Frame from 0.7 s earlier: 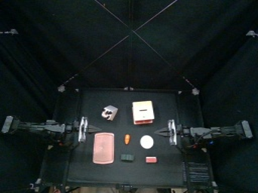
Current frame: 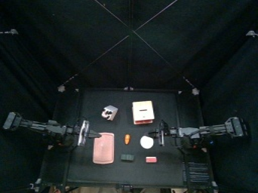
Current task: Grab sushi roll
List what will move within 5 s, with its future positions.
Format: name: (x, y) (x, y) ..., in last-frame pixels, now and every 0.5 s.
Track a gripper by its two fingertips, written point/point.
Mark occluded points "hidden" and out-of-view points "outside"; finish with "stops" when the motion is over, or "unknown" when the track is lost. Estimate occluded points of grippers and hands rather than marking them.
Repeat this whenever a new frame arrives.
robot's right gripper: (147, 136)/(147, 135) (139, 145)/(139, 145) (134, 150)/(134, 150) (131, 154)/(131, 154) (131, 153)/(131, 153) (128, 159)/(128, 159) (127, 164)/(128, 156) (126, 163)/(127, 154) (125, 162)/(127, 153) stops

